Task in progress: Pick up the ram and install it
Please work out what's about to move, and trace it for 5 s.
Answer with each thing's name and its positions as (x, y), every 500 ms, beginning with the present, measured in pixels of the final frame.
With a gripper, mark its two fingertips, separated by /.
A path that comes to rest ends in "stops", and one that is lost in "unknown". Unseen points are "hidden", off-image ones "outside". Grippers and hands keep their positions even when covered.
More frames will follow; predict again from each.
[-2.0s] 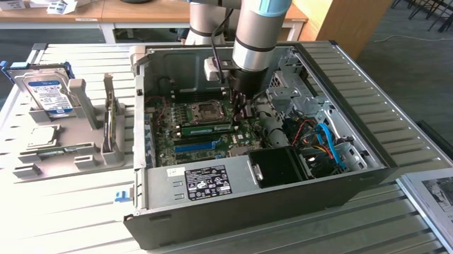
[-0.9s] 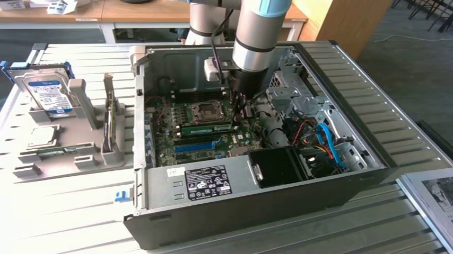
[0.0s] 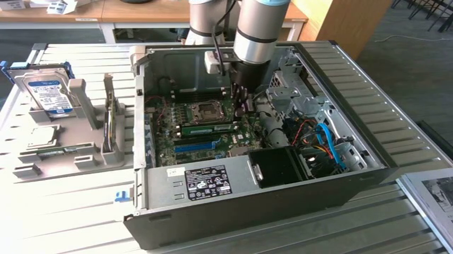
robot gripper: (234, 119)/(239, 117) (234, 116)/(239, 114) (234, 114)/(239, 111) (233, 114)/(238, 111) (230, 114)/(235, 111) (223, 115)/(228, 113) (216, 117)/(222, 115) (210, 118)/(215, 116) (204, 119)/(210, 117) (200, 119)/(206, 117) (199, 120)/(204, 118)

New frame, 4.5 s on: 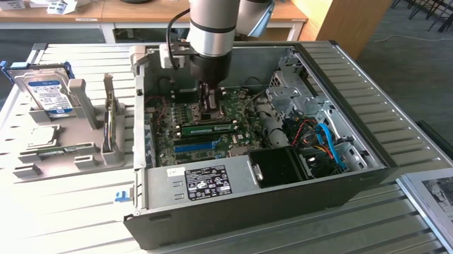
robot gripper: (200, 119)/(206, 117) (199, 120)/(204, 118) (197, 120)/(203, 118) (196, 121)/(202, 119) (196, 121)/(201, 119) (195, 122)/(201, 120) (195, 124)/(201, 122) (195, 126)/(201, 124) stops

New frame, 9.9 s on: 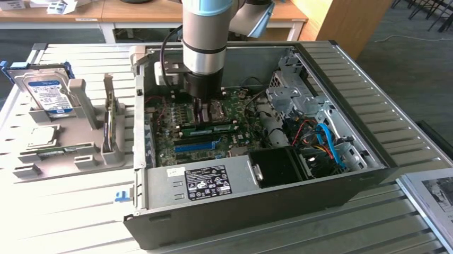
robot gripper: (195, 130)/(201, 128) (195, 128)/(201, 126) (195, 125)/(201, 123) (195, 123)/(201, 120) (195, 120)/(201, 117) (195, 116)/(201, 114) (195, 114)/(201, 112) (195, 112)/(201, 110) (195, 110)/(201, 107) (195, 107)/(201, 105) (195, 106)/(201, 103)

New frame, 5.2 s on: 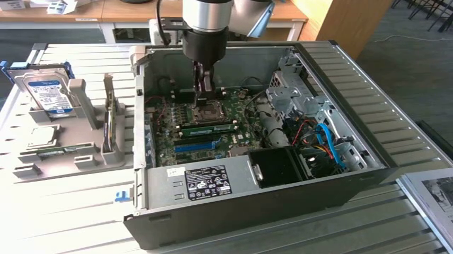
robot gripper: (195, 105)/(201, 103) (195, 103)/(202, 101) (196, 102)/(202, 99) (196, 100)/(202, 97) (196, 100)/(202, 97) (197, 100)/(203, 97) (198, 99)/(205, 97) (202, 99)/(208, 97) (204, 99)/(210, 96) stops

